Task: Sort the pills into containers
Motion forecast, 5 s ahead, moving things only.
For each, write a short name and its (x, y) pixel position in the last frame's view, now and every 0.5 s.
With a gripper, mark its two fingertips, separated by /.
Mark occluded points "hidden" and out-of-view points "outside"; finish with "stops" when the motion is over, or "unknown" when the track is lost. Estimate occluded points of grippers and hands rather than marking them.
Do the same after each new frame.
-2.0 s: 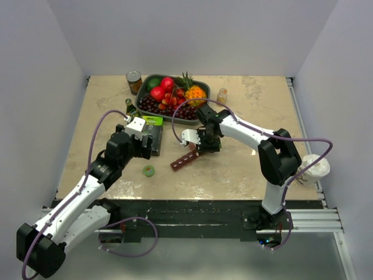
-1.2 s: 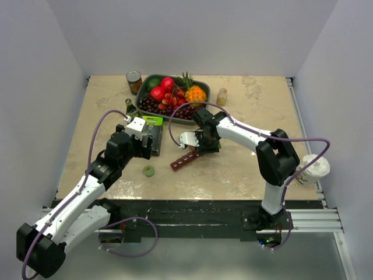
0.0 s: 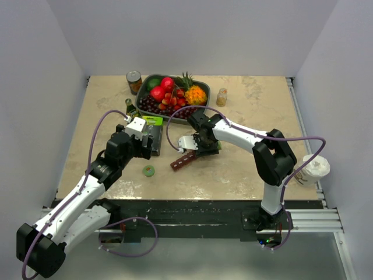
green pill bottle: (210, 145) (210, 145) (210, 146) (210, 146) (206, 143) (206, 135) (213, 129) stops
robot's left gripper: (131, 136)/(151, 143) (130, 136)/(150, 143) (127, 136)/(148, 142) (127, 136)/(148, 142) (127, 137)/(147, 142) (134, 141)/(154, 145) (139, 159)/(158, 158) (137, 161)/(156, 160) (137, 161)/(156, 161) (137, 162)/(156, 162) (139, 167)/(156, 168)
robot's right gripper: (213, 153)/(210, 143) (213, 152)/(211, 142) (213, 152)/(210, 142) (213, 153)/(210, 143) (210, 155)/(208, 145) (199, 139)/(201, 128) (207, 140)/(208, 129) stops

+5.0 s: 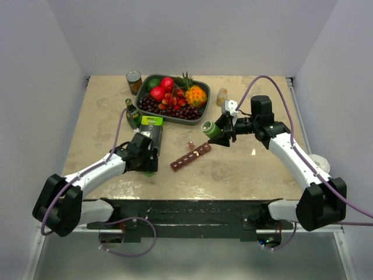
green pill bottle: (213, 131) (213, 131) (213, 131) (213, 131) (213, 132) (212, 133) (211, 134) (209, 134) (209, 135) (207, 140) (204, 145)
green bottle cap: (149, 171) hidden hidden hidden (178, 144) (189, 130) (199, 127) (202, 129) (203, 130) (202, 134) (198, 138)
robot's left gripper: (139, 167)/(156, 168) (142, 171)/(155, 172) (143, 170)/(154, 171) (156, 162)/(166, 164) (173, 143)/(181, 146) (184, 131)/(191, 133) (196, 127)/(201, 129) (201, 130)/(206, 132) (200, 130)/(207, 132) (201, 133)/(206, 138) (197, 133)/(200, 143)
robot's right gripper: (208, 140)/(208, 129) (208, 140)/(208, 129) (208, 140)/(208, 129) (208, 140)/(208, 130) (208, 141)/(209, 130) (209, 142)/(210, 131) (208, 144)/(208, 133) (206, 144)/(207, 134) (206, 144)/(208, 133) (206, 149)/(207, 139) (198, 154)/(197, 146)

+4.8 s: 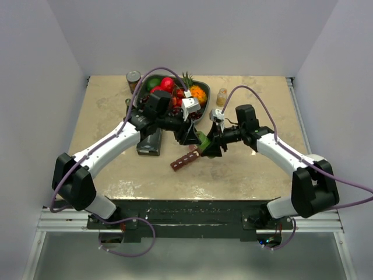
robot's left gripper: (198, 134)/(201, 143) (195, 130)/(200, 147) (187, 125)/(195, 141) (190, 128)/(202, 138) (194, 134)/(201, 141) (197, 138)/(201, 146) (194, 136)/(197, 147) (185, 139)/(190, 152) (179, 133)/(187, 151) (189, 128)/(200, 138) (194, 136)/(199, 140)

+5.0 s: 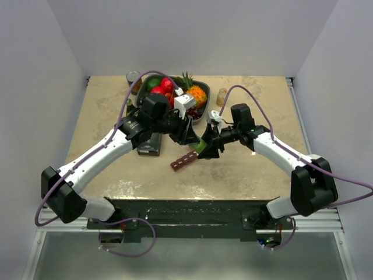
robot's left gripper: (194, 136)/(199, 140) (195, 139)/(197, 147) (178, 146)/(184, 162) (166, 134)/(179, 149) (177, 132)/(192, 133) (188, 135)/(200, 135) (195, 138)/(201, 141) (191, 132)/(196, 151) (164, 118)/(178, 137) (174, 132)/(188, 134) (182, 136)/(195, 131)
robot's right gripper: (197, 156)/(195, 147) (197, 159)/(195, 150) (197, 158)/(195, 149) (198, 156)/(196, 146) (203, 150)/(203, 139) (203, 150)/(203, 139) (203, 151)/(203, 140) (198, 158)/(196, 149) (199, 156)/(198, 146) (201, 152)/(201, 142) (202, 152)/(201, 141)

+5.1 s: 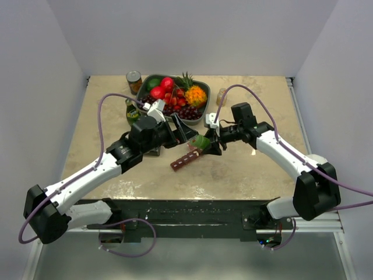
green pill bottle: (203, 143) (204, 143) (203, 146) (201, 149) stops
green bottle cap: (196, 141) (198, 140) (197, 143) (194, 147) (194, 147) (195, 147) (196, 147) (196, 147) (195, 148) stops
robot's left gripper: (184, 137)/(197, 133) (191, 140)/(200, 138) (195, 143)/(200, 150) (185, 138)/(194, 158) (169, 137)/(183, 142) (181, 141)/(195, 137) (187, 142)/(199, 140) (192, 147)/(201, 148) (193, 147)/(198, 155) (177, 135)/(186, 156) (175, 139)/(191, 138)
robot's right gripper: (202, 152)/(201, 141) (202, 152)/(201, 141) (202, 157)/(202, 147) (200, 159)/(199, 149) (200, 159)/(199, 148) (201, 158)/(200, 148) (201, 158)/(200, 148) (201, 158)/(200, 148) (201, 161)/(200, 150) stops

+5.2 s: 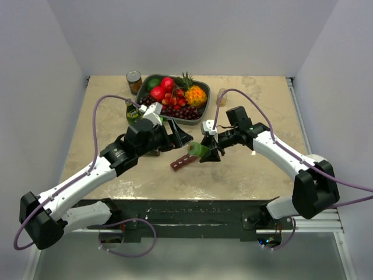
robot's left gripper: (177, 140)/(192, 137) (184, 145)/(196, 141) (190, 147)/(199, 144) (193, 148)/(200, 151) (194, 142)/(199, 162) (182, 135)/(190, 157) (177, 134)/(189, 138) (185, 147)/(199, 146) (191, 148)/(199, 148) (194, 147)/(199, 156) (189, 138)/(199, 154)

